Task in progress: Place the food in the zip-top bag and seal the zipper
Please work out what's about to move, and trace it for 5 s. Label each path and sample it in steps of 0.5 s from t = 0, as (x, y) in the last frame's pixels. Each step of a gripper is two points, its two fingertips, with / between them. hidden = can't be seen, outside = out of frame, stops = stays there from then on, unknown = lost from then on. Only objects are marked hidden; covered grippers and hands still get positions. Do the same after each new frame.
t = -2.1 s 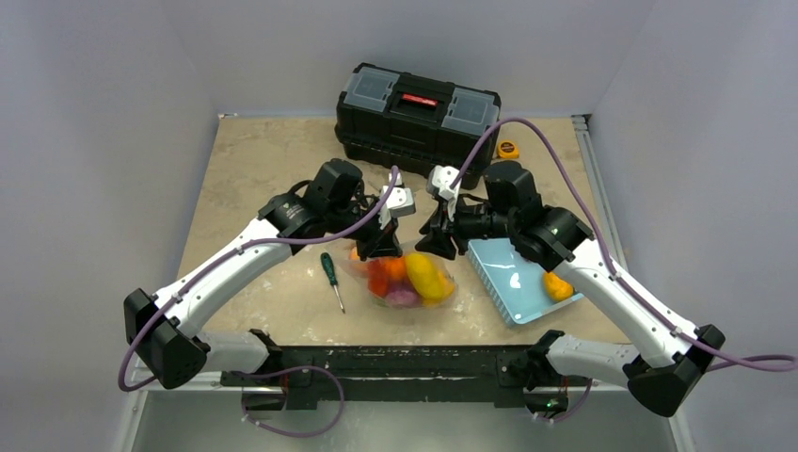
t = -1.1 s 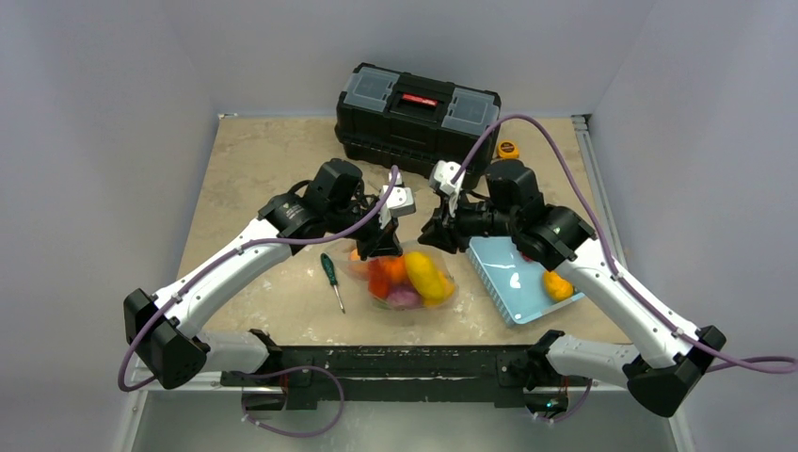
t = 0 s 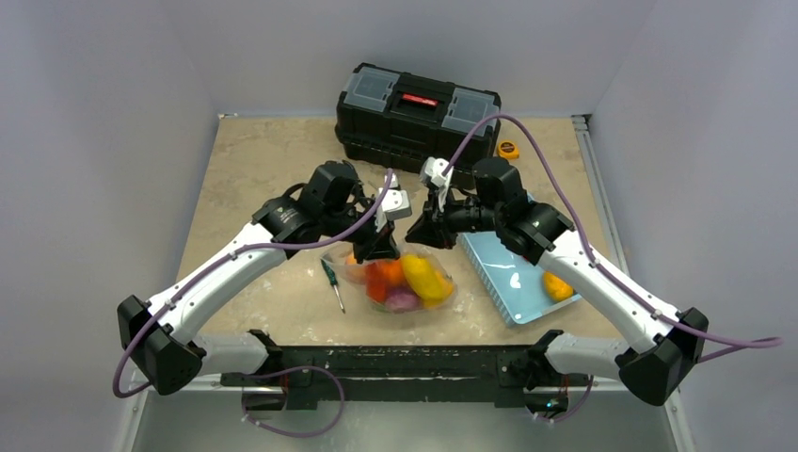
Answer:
clear zip-top bag of toy food: (397, 278) (399, 281) (400, 281) (402, 279) (406, 282) (415, 287) (414, 287) (404, 281) stops
robot's right gripper: (406, 238)/(406, 237) (397, 240)/(397, 239) (409, 257)/(416, 233) (420, 251)/(424, 242) (423, 253)/(423, 253) (420, 259)/(420, 259) (423, 259)/(423, 259) (427, 245)/(438, 227) (419, 244)/(426, 232) (418, 247)/(422, 238) (413, 250)/(416, 243)

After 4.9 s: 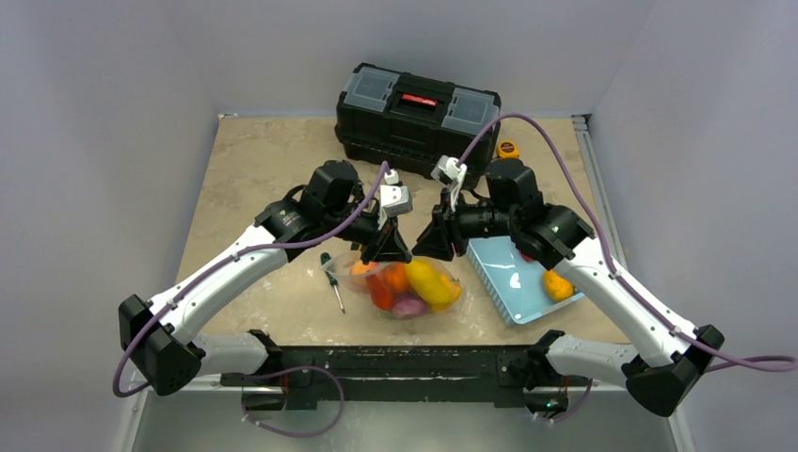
robot's right gripper: (413, 250)/(416, 243) (412, 250)/(412, 249) (407, 251)/(407, 251) (404, 263)/(409, 248) (425, 255)/(428, 245) (418, 253)/(420, 249) (418, 251)/(418, 251) (417, 253)/(417, 253) (419, 252)/(419, 252) (426, 246)/(426, 246) (429, 238)/(431, 235)

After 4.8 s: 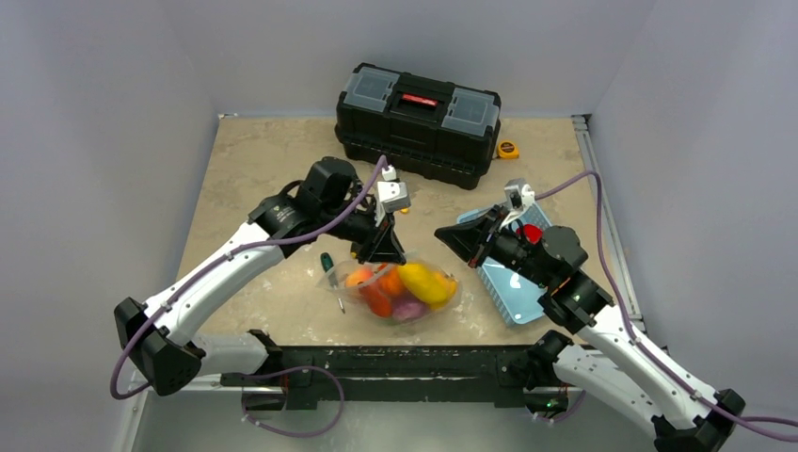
clear zip-top bag of toy food: (395, 287) (379, 296) (375, 298) (379, 296) (381, 297) (380, 301) (381, 302) stops
robot's left gripper: (406, 259)/(406, 259) (396, 263)/(396, 264) (403, 261)/(404, 261) (402, 260)/(402, 260) (399, 264)/(399, 264) (399, 263)/(400, 264) (387, 259)/(397, 277) (371, 269)/(387, 300) (367, 262)/(381, 297) (369, 286)/(369, 287) (365, 282)/(366, 286)
robot's right gripper: (436, 231)/(436, 231) (413, 266)/(414, 246) (408, 261)/(406, 253) (404, 255)/(404, 255) (433, 243)/(433, 243) (405, 281)/(406, 258) (399, 275)/(399, 275) (400, 272)/(400, 272) (403, 279)/(403, 279) (406, 278)/(406, 278) (400, 271)/(400, 271)

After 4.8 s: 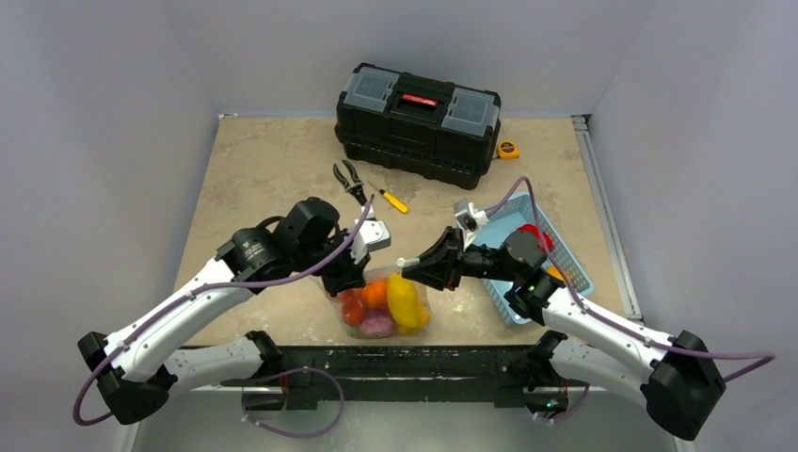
clear zip-top bag of toy food: (382, 302) (392, 297) (394, 291) (394, 291) (388, 280) (378, 260) (365, 254) (377, 260) (373, 265) (373, 273) (372, 275)
robot's left gripper: (365, 284)/(365, 284) (346, 265)/(368, 296) (283, 268)/(318, 266) (311, 272)/(334, 252) (335, 268)/(335, 268) (327, 241)/(327, 241) (318, 230)/(318, 230) (323, 236)/(323, 236) (310, 248)/(316, 244) (362, 211)/(387, 231) (398, 238)/(404, 263)
robot's right gripper: (403, 275)/(403, 271) (402, 270)/(402, 270) (404, 270)/(404, 270) (406, 272)/(406, 272) (405, 273)/(405, 273) (405, 240)/(405, 240) (409, 231)/(409, 231) (412, 236)/(412, 236) (411, 245)/(411, 245) (402, 256)/(402, 256) (401, 257)/(401, 257)

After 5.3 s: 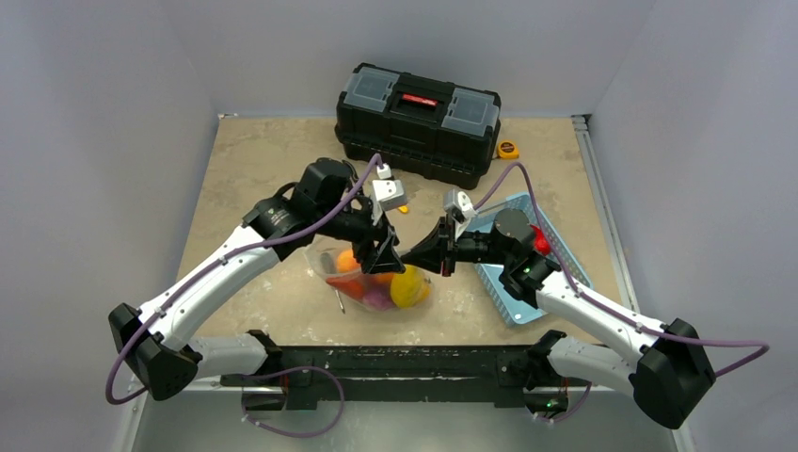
clear zip-top bag of toy food: (372, 276) (372, 277) (373, 278) (373, 279) (373, 280) (377, 282) (381, 285) (377, 289) (368, 294) (374, 296) (377, 296)
robot's left gripper: (399, 244)/(405, 268) (397, 257)/(397, 260) (397, 258)/(397, 259) (397, 259)/(397, 259) (399, 256)/(400, 260) (401, 261)/(401, 263) (396, 261)/(396, 263) (374, 267)/(375, 269) (351, 284)/(352, 285) (370, 279)/(371, 280) (370, 279)/(371, 280)
robot's right gripper: (402, 259)/(402, 259) (403, 260)/(403, 260) (402, 260)/(402, 257) (399, 255)/(399, 255) (397, 256)/(397, 256) (403, 261)/(403, 261) (411, 260)/(411, 260) (422, 244)/(422, 244) (423, 229)/(425, 222) (385, 262)/(386, 221) (385, 274)/(376, 247)

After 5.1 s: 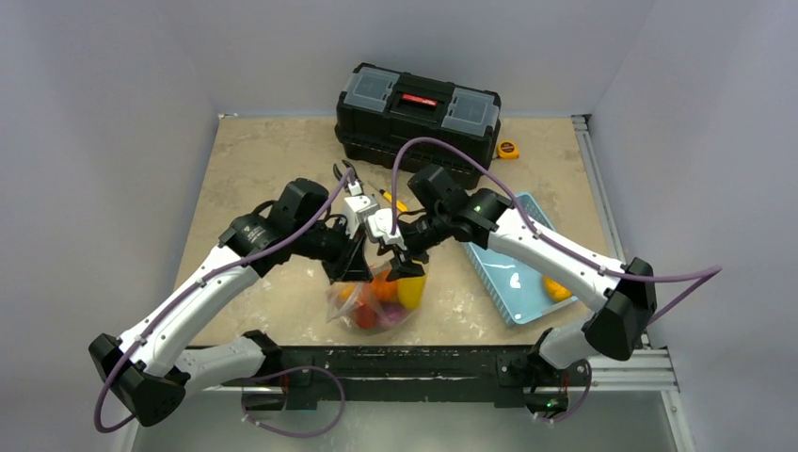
clear zip-top bag of toy food: (377, 296) (381, 283) (378, 277) (384, 281) (380, 295) (387, 303) (389, 299) (395, 286) (402, 276) (392, 288) (354, 336)
robot's left gripper: (371, 277)/(372, 278) (374, 267)/(375, 269) (370, 264)/(372, 265) (362, 270)/(363, 271) (368, 284)/(369, 285) (377, 282)/(377, 283) (376, 278)/(377, 279) (363, 274)/(364, 275) (318, 260)/(343, 274) (260, 255)/(292, 264) (251, 254)/(284, 261)
robot's right gripper: (386, 277)/(379, 257) (393, 254)/(393, 254) (411, 240)/(411, 240) (419, 234)/(419, 234) (405, 269)/(416, 227) (390, 292)/(386, 269) (388, 267)/(388, 267) (407, 251)/(407, 251) (408, 248)/(408, 248) (382, 269)/(382, 269) (365, 312)/(365, 312)

